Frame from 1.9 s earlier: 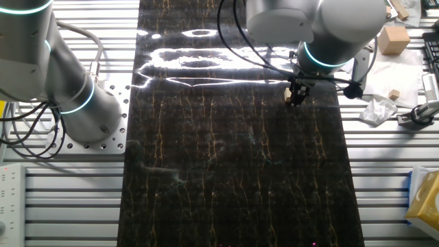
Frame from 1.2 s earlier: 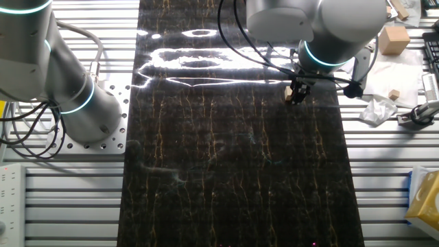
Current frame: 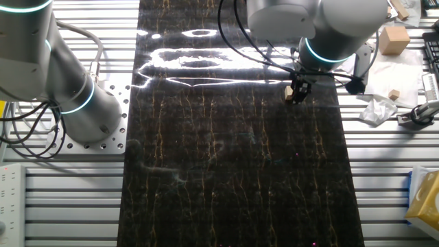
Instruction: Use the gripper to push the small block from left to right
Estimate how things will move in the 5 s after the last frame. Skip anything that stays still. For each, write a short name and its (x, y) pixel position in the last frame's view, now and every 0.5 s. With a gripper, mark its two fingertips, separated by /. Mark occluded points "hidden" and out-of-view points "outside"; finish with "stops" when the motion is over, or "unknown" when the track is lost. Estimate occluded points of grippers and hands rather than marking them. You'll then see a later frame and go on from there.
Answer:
small wooden block: (290, 94) (290, 93) (290, 91) (290, 89) (290, 85) (289, 83) (288, 81) (288, 80) (288, 78) (287, 75) (287, 74)
gripper: (298, 73)/(295, 98) (297, 72)/(294, 97) (296, 71)/(293, 96) (297, 69)/(294, 93) (297, 66)/(293, 90) (295, 63)/(291, 87) (295, 62)/(291, 86) (296, 59)/(291, 83) (296, 57)/(291, 81) (295, 55)/(290, 78) (295, 51)/(290, 75)

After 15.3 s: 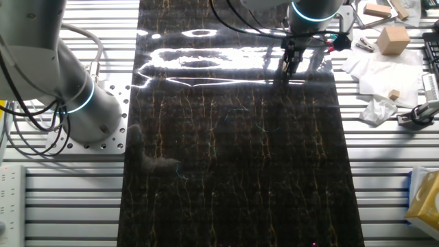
small wooden block: (287, 67) (287, 61) (287, 56) (286, 50) (286, 44) (287, 37) (287, 32) (286, 30) (286, 28) (286, 26) (287, 24)
gripper: (290, 47)/(288, 71) (291, 42)/(289, 65) (291, 36)/(289, 59) (290, 32)/(287, 55) (291, 26)/(287, 49) (293, 20)/(289, 42) (293, 15)/(288, 37) (293, 13)/(288, 35) (293, 10)/(288, 32) (294, 8)/(289, 30) (294, 5)/(288, 27)

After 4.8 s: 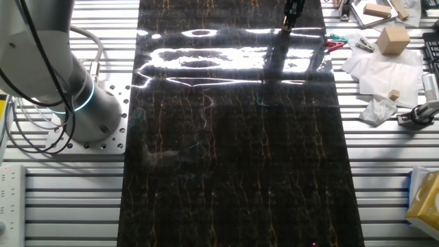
gripper: (294, 6)/(289, 28) (294, 3)/(289, 25) (294, 2)/(289, 24) (292, 6)/(290, 24) (290, 9)/(290, 27) (290, 8)/(290, 27) (290, 9)/(290, 27) (290, 9)/(290, 27) (287, 2)/(288, 21) outside/(291, 23) (291, 2)/(295, 28)

